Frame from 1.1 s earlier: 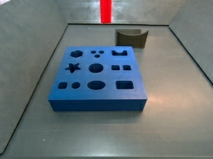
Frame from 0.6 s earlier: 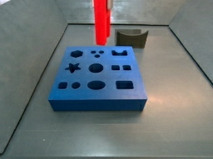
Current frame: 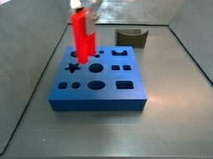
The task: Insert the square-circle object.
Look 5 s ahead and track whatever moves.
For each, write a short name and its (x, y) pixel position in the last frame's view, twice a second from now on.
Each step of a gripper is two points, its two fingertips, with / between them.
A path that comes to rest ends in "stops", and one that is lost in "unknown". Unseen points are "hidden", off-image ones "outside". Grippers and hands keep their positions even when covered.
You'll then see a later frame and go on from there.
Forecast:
red square-circle peg: (84, 36) (70, 46) (68, 54) (67, 63) (64, 67) (63, 68) (65, 69) (68, 68) (63, 70) (64, 72) (65, 74)
gripper: (91, 33)/(77, 28) (71, 43)/(62, 36) (68, 55)/(64, 46) (63, 63)/(66, 54) (60, 67)/(65, 58) (55, 68)/(60, 58) (59, 71)/(64, 61) (63, 68)/(68, 58) (55, 72)/(60, 61) (59, 71)/(63, 60) (58, 73)/(63, 62)

